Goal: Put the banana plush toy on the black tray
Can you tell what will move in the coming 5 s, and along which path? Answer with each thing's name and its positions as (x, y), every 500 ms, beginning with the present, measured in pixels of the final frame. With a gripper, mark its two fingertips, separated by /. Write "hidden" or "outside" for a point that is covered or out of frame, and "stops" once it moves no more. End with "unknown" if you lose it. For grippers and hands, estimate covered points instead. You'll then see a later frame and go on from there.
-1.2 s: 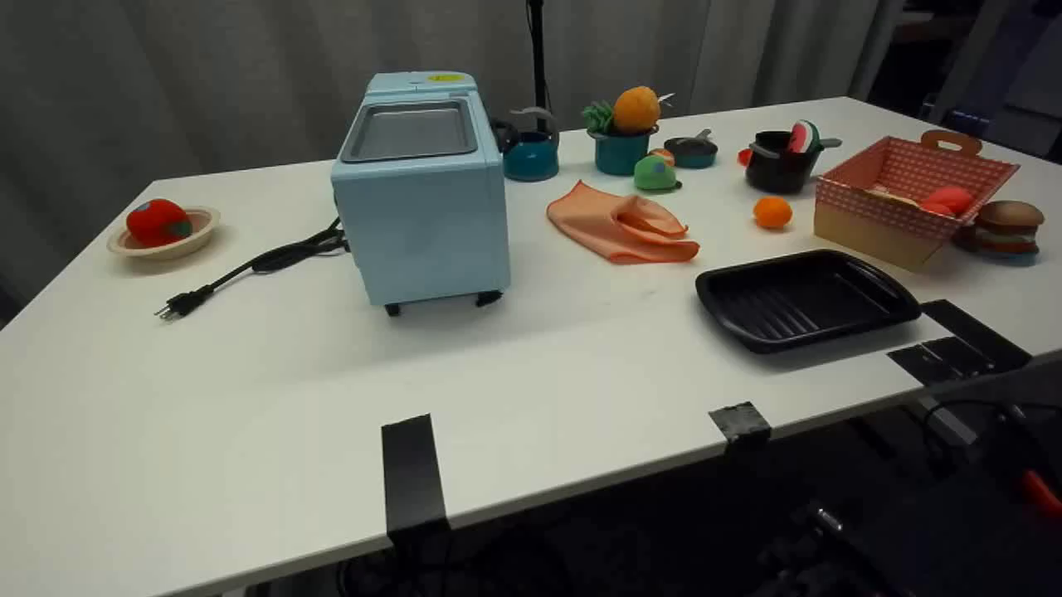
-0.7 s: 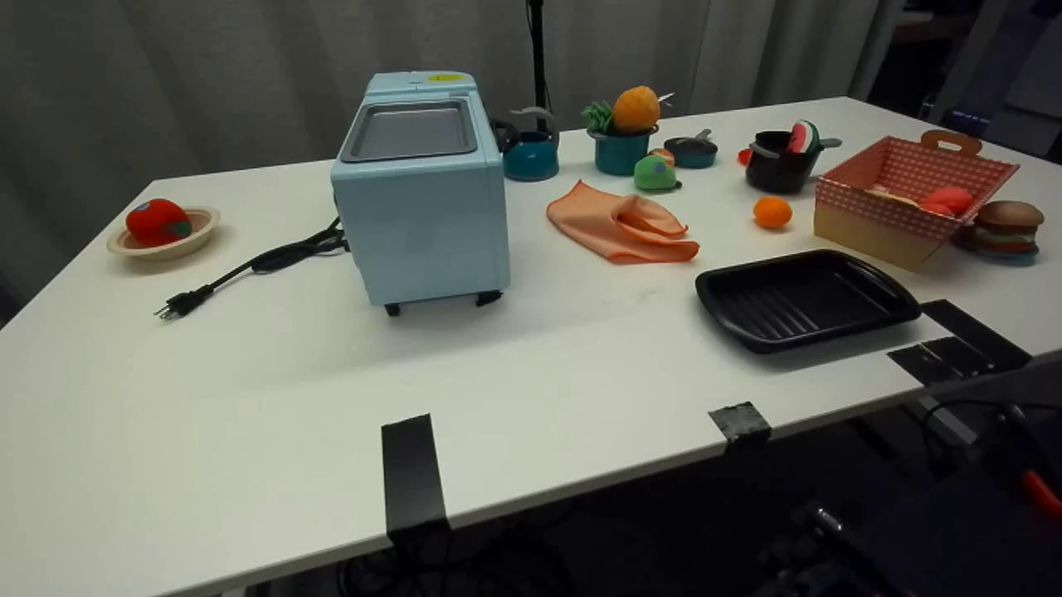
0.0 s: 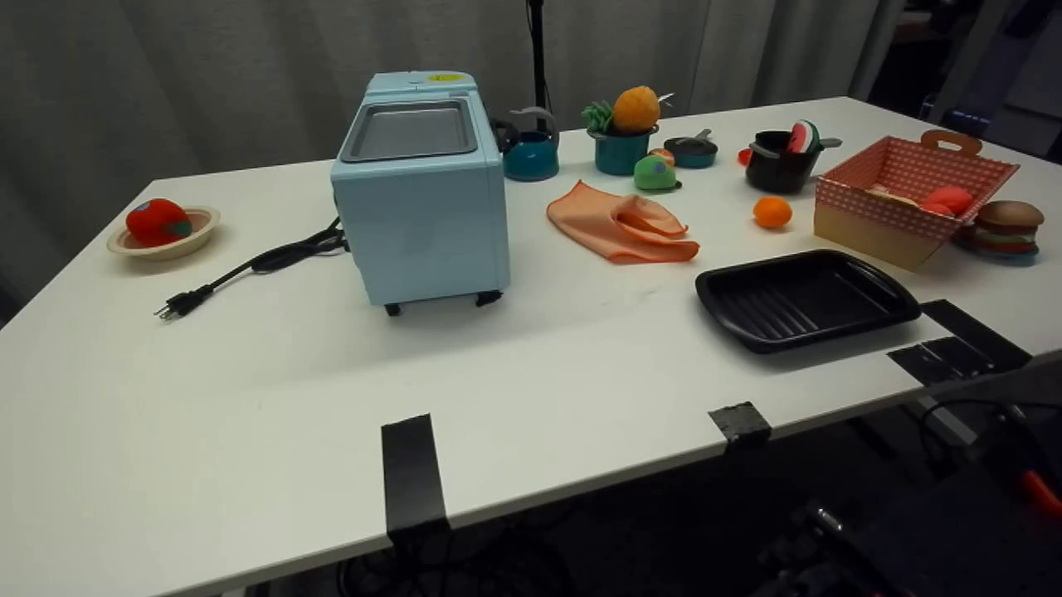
yellow banana plush toy: (891, 206) (891, 206) (891, 206) (891, 206) (891, 206) (891, 203) (889, 197) (886, 186) (862, 112) (844, 42) (855, 72)
black robot gripper: (909, 33)/(972, 45) (895, 47)/(968, 57) (897, 80)/(968, 90) (907, 143)/(975, 143) (887, 178)/(954, 172) (868, 193)/(927, 187) (868, 193)/(909, 185) (866, 190)/(891, 179) (843, 121)/(862, 109) (824, 50)/(842, 38) (837, 83)/(856, 68)

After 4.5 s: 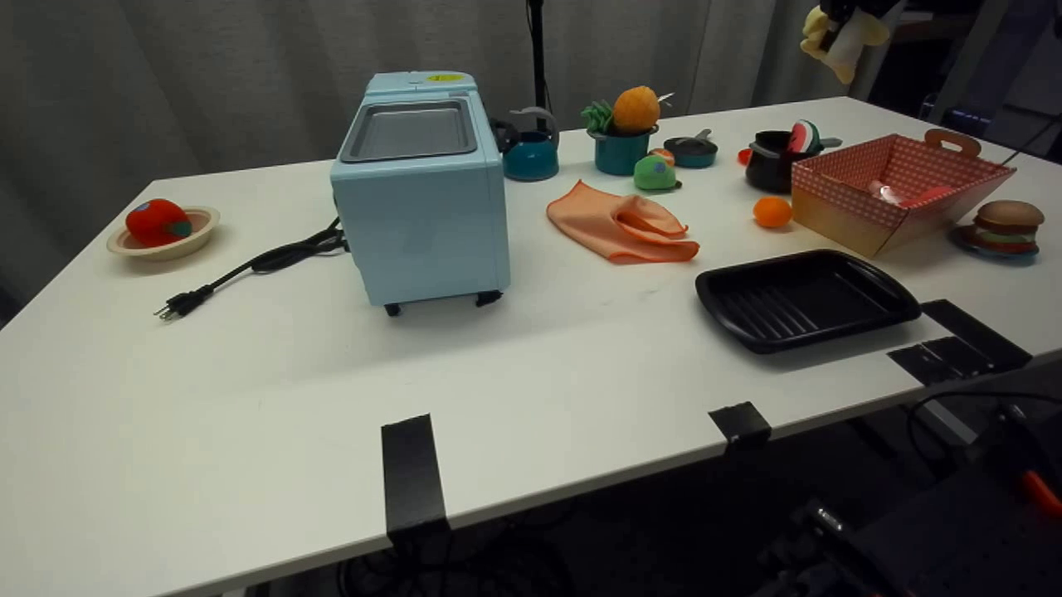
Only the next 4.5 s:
yellow banana plush toy: (843, 40) (855, 70) (866, 101) (876, 148) (883, 207) (818, 280) (792, 294) stops
black robot gripper: (823, 48)/(841, 36) (836, 81)/(855, 66) (849, 113)/(869, 96) (862, 163)/(882, 143) (874, 226)/(894, 201) (825, 212)/(862, 192) (811, 186)/(856, 164) (808, 156)/(861, 131) stops

